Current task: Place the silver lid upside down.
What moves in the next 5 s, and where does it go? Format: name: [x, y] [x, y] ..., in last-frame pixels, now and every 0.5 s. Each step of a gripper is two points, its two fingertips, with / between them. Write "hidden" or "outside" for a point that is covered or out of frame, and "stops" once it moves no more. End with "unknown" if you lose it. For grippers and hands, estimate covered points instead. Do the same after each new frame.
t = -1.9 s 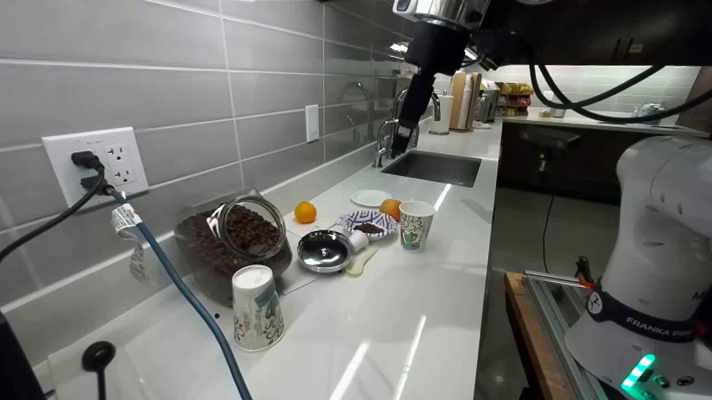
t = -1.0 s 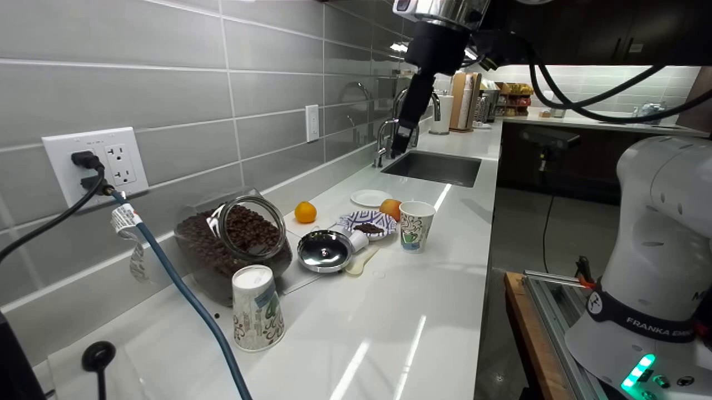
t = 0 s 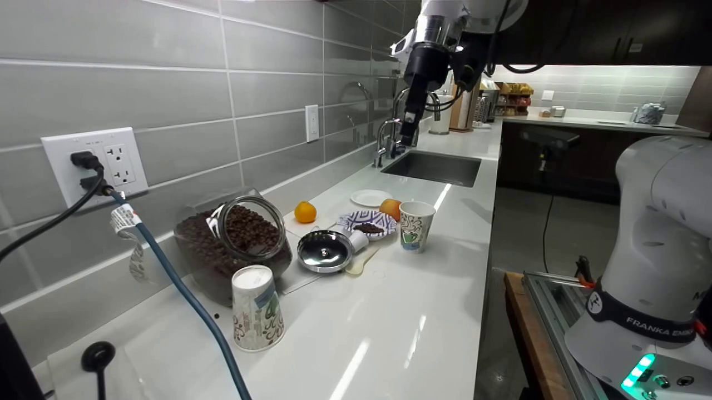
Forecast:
gripper: [406, 146]/[405, 138] [390, 174]/[391, 169] [378, 191]/[373, 189] [374, 196]/[369, 190] [370, 206]/[366, 194] [363, 217]/[358, 205] [351, 224]/[345, 213] [343, 234]/[339, 230] [341, 238]/[337, 234] stops

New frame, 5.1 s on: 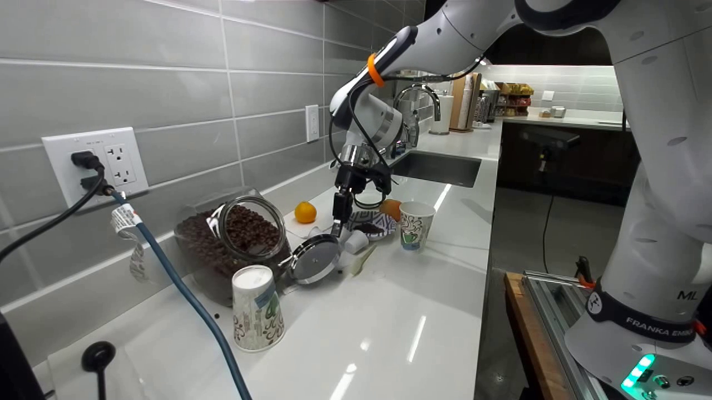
gripper: [337, 238]/[337, 237] [336, 236]/[336, 236] [332, 236]/[332, 236] [331, 230]/[331, 230] [333, 225]/[333, 225] [338, 214]/[337, 219] [361, 188]/[359, 187] [364, 194]/[361, 194] [357, 201]/[352, 201] [353, 206]/[336, 202] [371, 221]/[347, 217]

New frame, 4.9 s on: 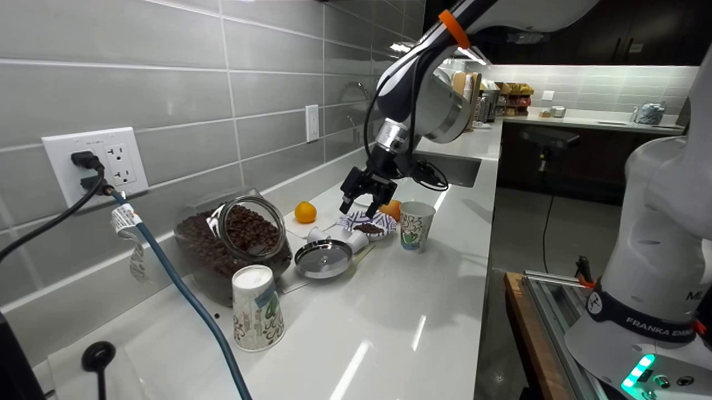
gripper: [367, 216]/[344, 213] [368, 223]/[342, 214] [369, 223]/[342, 212] [373, 230]/[343, 217] [382, 239]/[348, 223] [381, 243]/[348, 227] [375, 250]/[344, 239] [366, 256]/[335, 245] [357, 259]/[327, 249] [343, 261]/[323, 254] [327, 256]/[322, 254]

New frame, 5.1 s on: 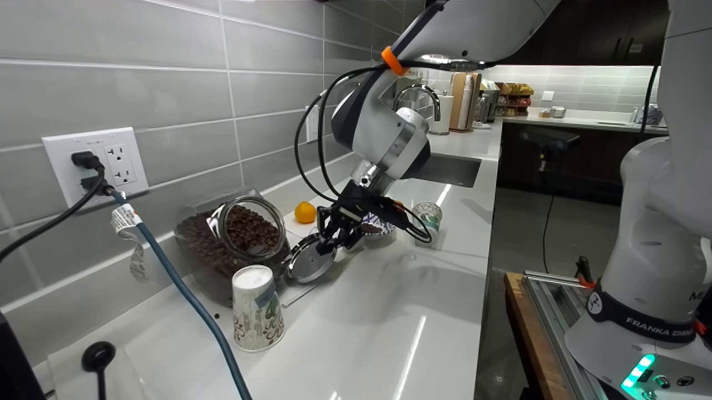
silver lid: [310, 259] [313, 260] [330, 257] [363, 245] [372, 225] [366, 213] [361, 223] [344, 228] [327, 234] [319, 239] [317, 245]
patterned paper cup: [425, 223] [463, 230] [479, 237] stops
thin white straw: [314, 288] [311, 285] [319, 286] [331, 278] stops
gripper: [324, 253]/[320, 252] [324, 254]/[321, 252] [341, 248]/[337, 248] [371, 235]/[368, 236] [376, 209]/[373, 212] [369, 196]/[366, 200] [364, 214]/[362, 218] [345, 223]/[344, 227] [326, 222]/[326, 227] [319, 227]/[319, 232] [316, 224]/[317, 238]

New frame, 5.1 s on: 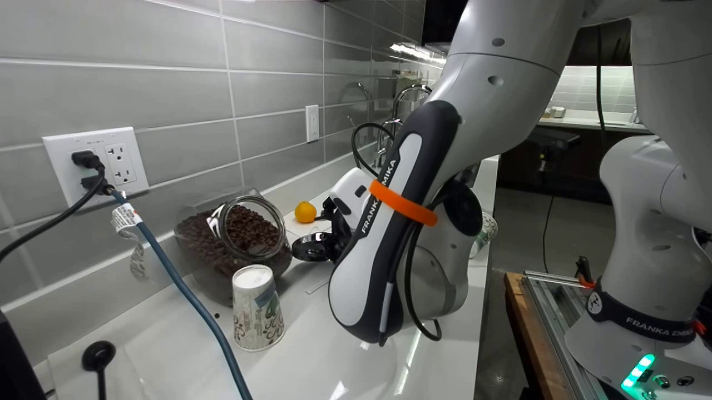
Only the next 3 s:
silver lid: [317, 247] [315, 252] [313, 255] [313, 260] stops
gripper: [316, 221]/[317, 241] [316, 213]/[316, 249] [315, 218]/[314, 259] [317, 230]/[315, 270] [333, 224]/[328, 263] [365, 210]/[353, 246] [374, 204]/[360, 232]

